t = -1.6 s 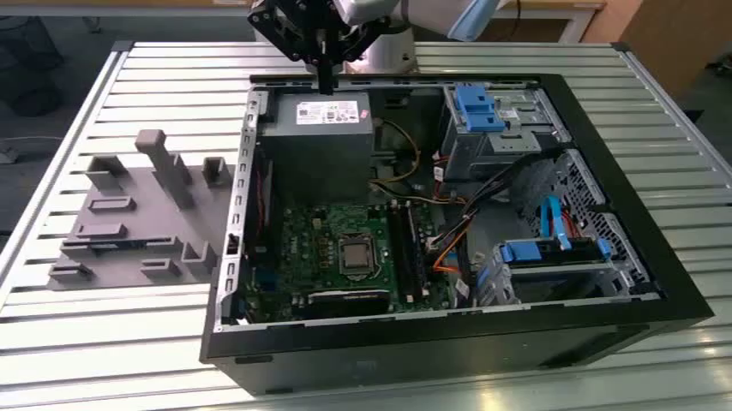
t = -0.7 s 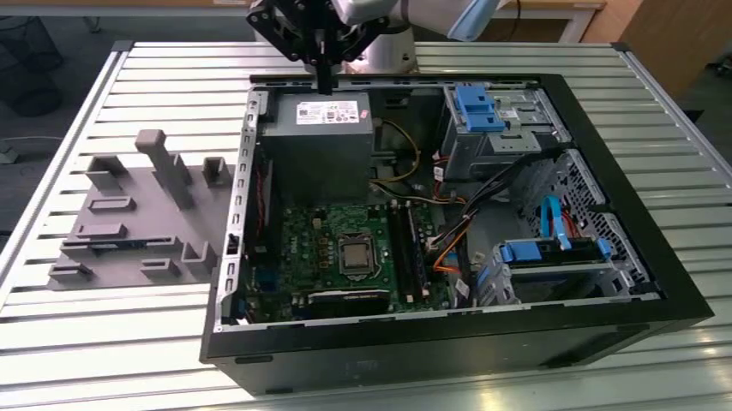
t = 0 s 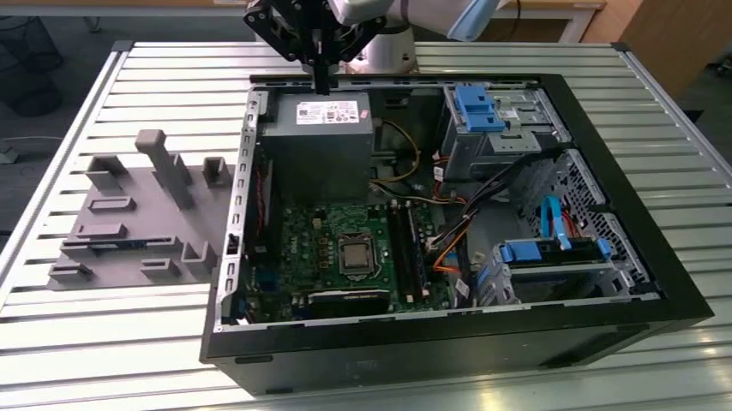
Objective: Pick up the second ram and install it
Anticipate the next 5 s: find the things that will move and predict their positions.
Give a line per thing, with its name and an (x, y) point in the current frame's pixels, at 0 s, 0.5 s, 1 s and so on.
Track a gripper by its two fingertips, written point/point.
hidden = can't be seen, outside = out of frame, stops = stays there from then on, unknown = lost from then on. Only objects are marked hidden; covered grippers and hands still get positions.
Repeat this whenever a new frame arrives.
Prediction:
gripper: (324, 103)/(323, 103) (322, 104)/(321, 104) (320, 104)/(319, 104) (318, 104)/(317, 104) (315, 104)/(315, 104) (312, 104)/(312, 104) (310, 104)/(310, 104) (308, 104)/(307, 104) (305, 104)/(305, 104) stops

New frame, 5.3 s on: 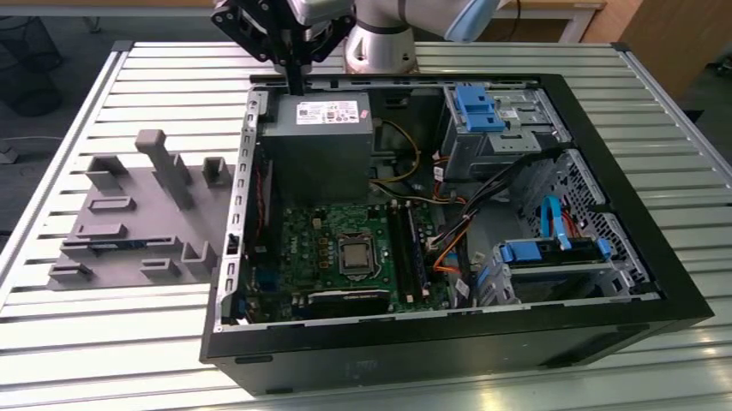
gripper: (299, 104)/(298, 104) (296, 104)/(296, 104) (294, 104)/(293, 104) (290, 104)/(290, 104) (287, 105)/(287, 105) (284, 105)/(283, 105) (281, 105)/(280, 105) (277, 105)/(277, 105) (274, 105)/(274, 105) stops

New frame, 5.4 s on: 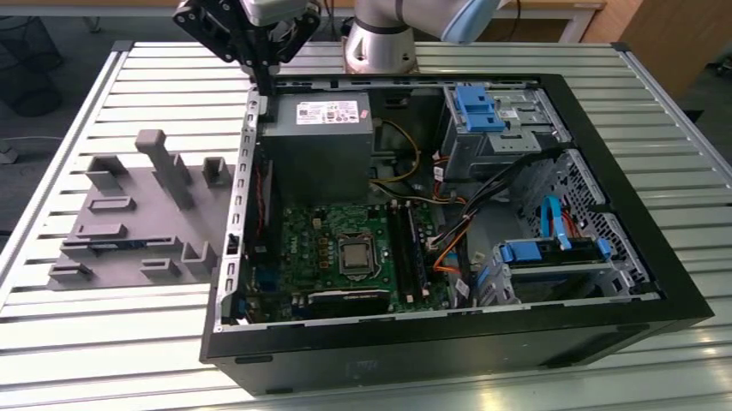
gripper: (270, 105)/(269, 105) (267, 105)/(266, 105) (263, 105)/(263, 105) (260, 105)/(259, 105) (256, 106)/(255, 106) (252, 106)/(252, 106) (249, 106)/(248, 106) (245, 106)/(245, 106) (241, 106)/(241, 106) (237, 106)/(236, 106) (232, 106)/(232, 106)

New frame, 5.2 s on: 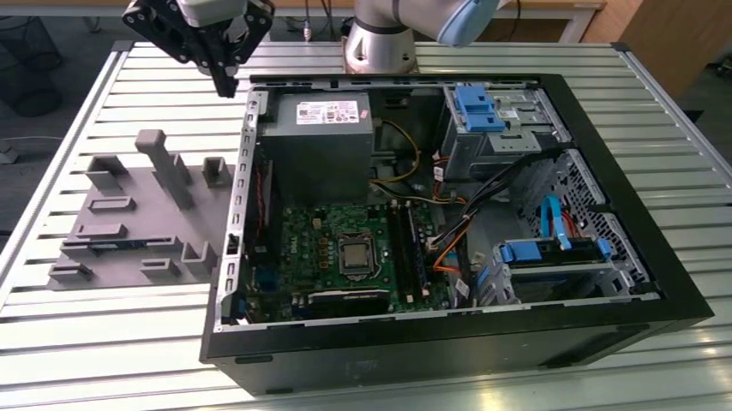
gripper: (231, 106)/(230, 106) (225, 106)/(224, 106) (218, 107)/(218, 107) (213, 107)/(213, 107) (207, 107)/(207, 107) (202, 107)/(201, 107) (196, 108)/(196, 107) (190, 108)/(190, 108) (184, 108)/(184, 108) (178, 108)/(178, 108) (173, 108)/(173, 108)

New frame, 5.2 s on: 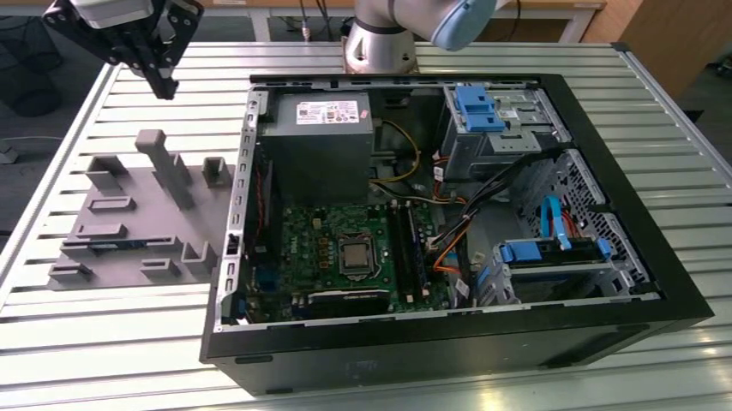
gripper: (171, 108)/(170, 108) (166, 109)/(165, 109) (161, 109)/(160, 109) (158, 109)/(157, 109) (157, 109)/(157, 109) (155, 109)/(154, 109) (152, 109)/(152, 109) (149, 109)/(149, 109) (146, 109)/(146, 109) (143, 109)/(142, 109) (140, 109)/(139, 109)

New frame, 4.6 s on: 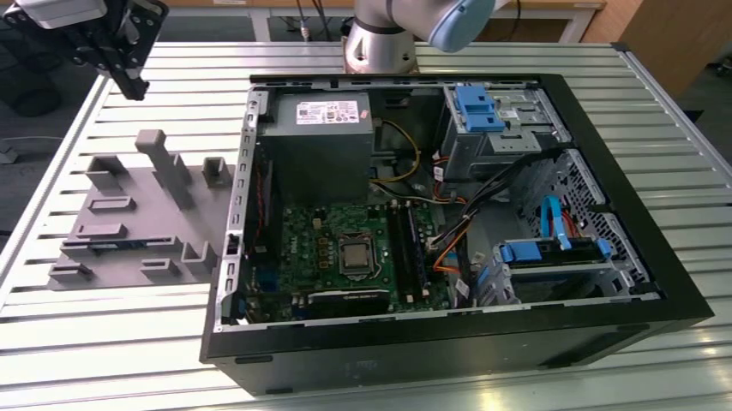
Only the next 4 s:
gripper: (142, 109)/(142, 109) (139, 109)/(138, 109) (135, 109)/(135, 109) (132, 109)/(132, 109) (129, 109)/(128, 109) (122, 110)/(122, 110) (115, 110)/(115, 110) (109, 114)/(108, 114) (95, 122)/(94, 122)

